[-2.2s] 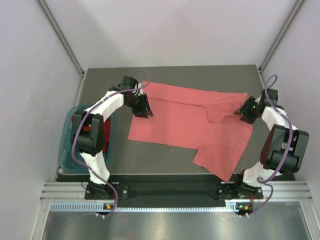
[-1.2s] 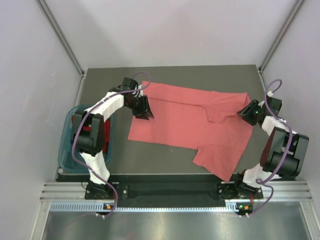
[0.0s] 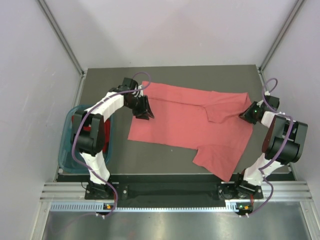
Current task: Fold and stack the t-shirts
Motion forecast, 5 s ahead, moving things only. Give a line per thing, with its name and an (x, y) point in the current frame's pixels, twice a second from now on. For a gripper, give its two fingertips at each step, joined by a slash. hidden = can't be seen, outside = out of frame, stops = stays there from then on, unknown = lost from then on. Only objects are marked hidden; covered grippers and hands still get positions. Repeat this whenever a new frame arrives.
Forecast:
robot's left gripper: (149, 119)/(154, 117) (149, 119)/(154, 117) (149, 119)/(154, 117) (149, 119)/(154, 118) (149, 119)/(153, 117) (149, 119)/(153, 117) (149, 119)/(153, 118) (149, 119)/(153, 118) (148, 119)/(153, 118) (148, 118)/(152, 116) (150, 111)/(154, 109)
robot's right gripper: (240, 116)/(241, 117) (238, 115)/(240, 117) (239, 116)/(239, 116) (237, 124)/(237, 124) (241, 127)/(241, 127) (230, 113)/(235, 114) (207, 116)/(211, 116) (207, 118)/(211, 118) (209, 117)/(209, 117) (209, 115)/(213, 116) (242, 90)/(247, 93)

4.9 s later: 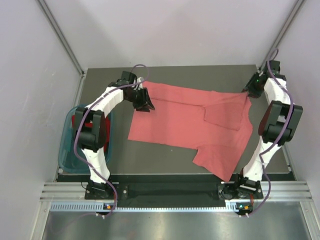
salmon pink t-shirt: (197, 122) (197, 122) (197, 122) (197, 121) (198, 120) (198, 118) stops
robot's left gripper: (150, 111)/(154, 109) (153, 102)/(157, 100) (154, 90)/(156, 87) (152, 87)/(155, 84) (150, 92)/(153, 88) (147, 88)/(149, 84) (146, 87)/(149, 84) (144, 87)/(150, 82) (137, 113)/(144, 110) (132, 139)/(139, 136) (132, 144)/(139, 141)
robot's right gripper: (242, 92)/(247, 96) (240, 91)/(243, 94) (246, 97)/(249, 99) (246, 96)/(250, 99) (245, 94)/(246, 94) (239, 82)/(240, 82) (244, 82)/(245, 82) (248, 77)/(254, 82) (251, 92)/(259, 99) (247, 115)/(256, 123) (254, 127)/(262, 135)

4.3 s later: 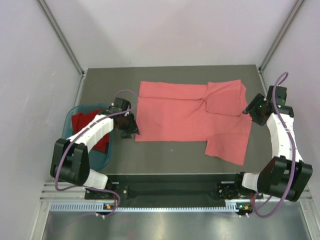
salmon pink t-shirt: (198, 116) (198, 116) (198, 116) (198, 116) (198, 116) (198, 116) (198, 116) (198, 116) (199, 114) (199, 111) (199, 108)
robot's left gripper: (131, 137)/(139, 134) (132, 142)/(139, 139) (136, 143)/(139, 141) (138, 141)/(138, 141) (138, 141)/(138, 141) (138, 141)/(138, 141) (138, 141)/(138, 141) (138, 138)/(138, 138) (137, 134)/(137, 134) (136, 124)/(136, 124) (138, 117)/(138, 117)
robot's right gripper: (245, 113)/(253, 119) (251, 125)/(259, 133) (256, 133)/(264, 142) (250, 140)/(257, 149) (247, 146)/(253, 153) (245, 144)/(249, 148) (246, 146)/(247, 147) (247, 146)/(247, 146) (249, 142)/(249, 142) (249, 132)/(249, 132) (249, 120)/(249, 120)

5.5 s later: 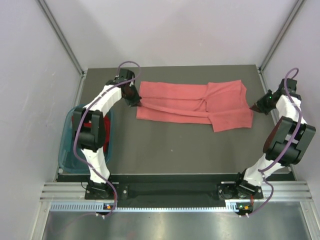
robot's left gripper: (141, 105)/(141, 105) (139, 103)/(139, 103) (140, 101)/(140, 101) (141, 101)/(141, 101) (140, 100)/(140, 100) (140, 100)/(140, 100) (132, 97)/(139, 92) (144, 112)/(150, 110) (146, 115)/(152, 112) stops
robot's right gripper: (251, 108)/(251, 109) (249, 103)/(249, 103) (248, 99)/(248, 100) (246, 98)/(246, 98) (245, 97)/(245, 97) (243, 98)/(243, 98) (251, 81)/(253, 85) (220, 107)/(225, 112) (213, 114)/(216, 118) (215, 114)/(218, 118) (216, 116)/(218, 119)

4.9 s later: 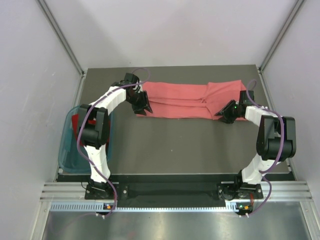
robot's right gripper: (216, 115)/(218, 119) (216, 116)/(218, 118) (217, 117)/(218, 118) (217, 118)/(219, 120) (217, 119)/(218, 120) (218, 113)/(218, 113) (217, 100)/(217, 100) (216, 89)/(216, 89) (214, 84)/(215, 86) (238, 86)/(241, 89) (240, 93)/(244, 95)

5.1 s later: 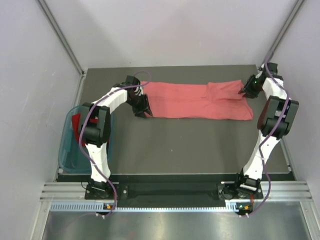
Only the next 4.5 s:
robot's right gripper: (239, 93)/(243, 96) (237, 95)/(241, 97) (238, 95)/(242, 98) (236, 96)/(238, 98) (237, 91)/(240, 93) (237, 92)/(237, 93) (238, 90)/(238, 90) (237, 82)/(238, 82) (240, 85)/(243, 87) (222, 78)/(228, 80)

